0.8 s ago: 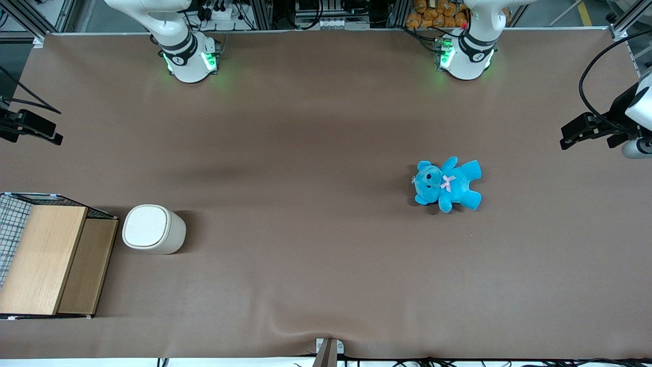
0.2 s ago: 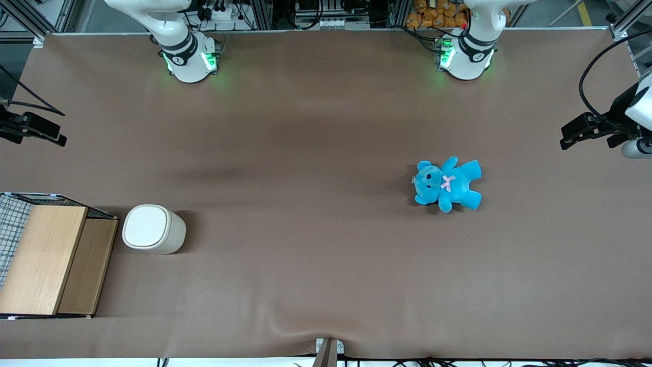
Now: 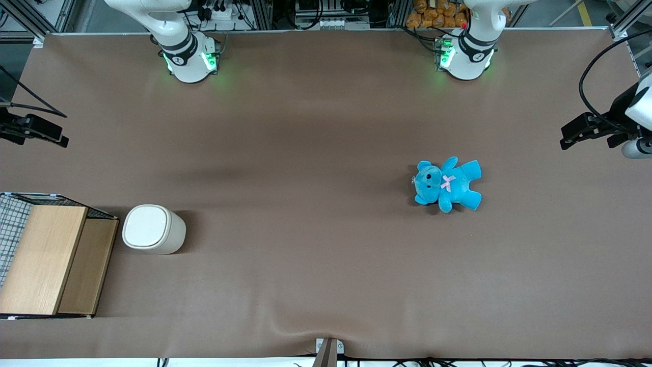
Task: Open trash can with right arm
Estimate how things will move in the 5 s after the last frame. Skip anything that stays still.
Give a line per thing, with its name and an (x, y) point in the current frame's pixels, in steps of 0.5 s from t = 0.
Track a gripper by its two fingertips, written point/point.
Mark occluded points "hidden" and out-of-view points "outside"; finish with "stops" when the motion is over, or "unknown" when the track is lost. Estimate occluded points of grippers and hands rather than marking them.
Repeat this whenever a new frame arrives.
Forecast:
gripper: (27, 141)/(66, 143) (31, 144)/(69, 146) (70, 178)/(91, 179) (103, 207)/(103, 207) (122, 220)/(122, 220) (131, 225)/(131, 225) (132, 226)/(132, 226) (132, 226)/(132, 226) (123, 219)/(125, 219) (93, 217)/(117, 218) (39, 187)/(75, 189)

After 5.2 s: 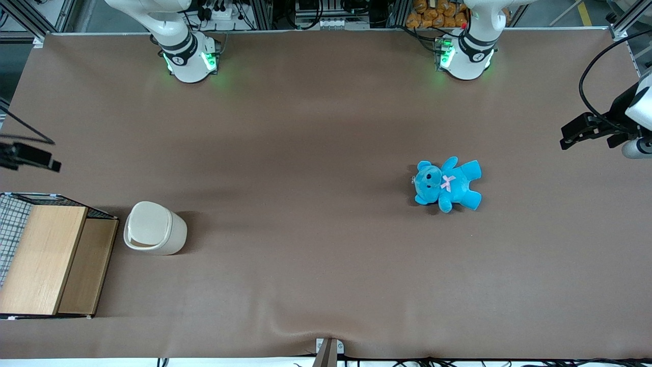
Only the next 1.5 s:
gripper: (22, 167)/(60, 168) (17, 141)/(55, 143) (12, 129)/(52, 131) (13, 128)/(53, 130)

